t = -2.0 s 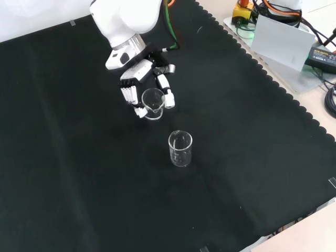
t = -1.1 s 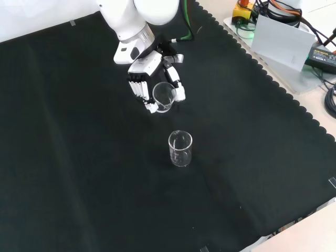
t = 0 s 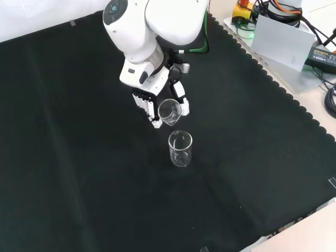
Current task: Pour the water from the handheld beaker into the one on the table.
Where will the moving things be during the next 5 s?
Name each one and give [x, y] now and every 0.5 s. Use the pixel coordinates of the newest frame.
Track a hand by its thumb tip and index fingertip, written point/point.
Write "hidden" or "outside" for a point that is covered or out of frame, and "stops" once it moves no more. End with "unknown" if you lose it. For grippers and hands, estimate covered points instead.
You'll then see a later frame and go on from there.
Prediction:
clear glass beaker: [170, 111] [172, 115] [175, 116] [178, 116] [180, 115] stops
white five-fingered robot hand: [185, 113]/[159, 125] [186, 117]/[161, 129] [190, 118]/[164, 130] [192, 117]/[167, 130] [193, 117]/[168, 130] [194, 117]/[169, 130] [194, 118]/[168, 131] [193, 117]/[168, 130] [193, 117]/[168, 130] [194, 117]/[170, 130] [195, 119]/[170, 132]

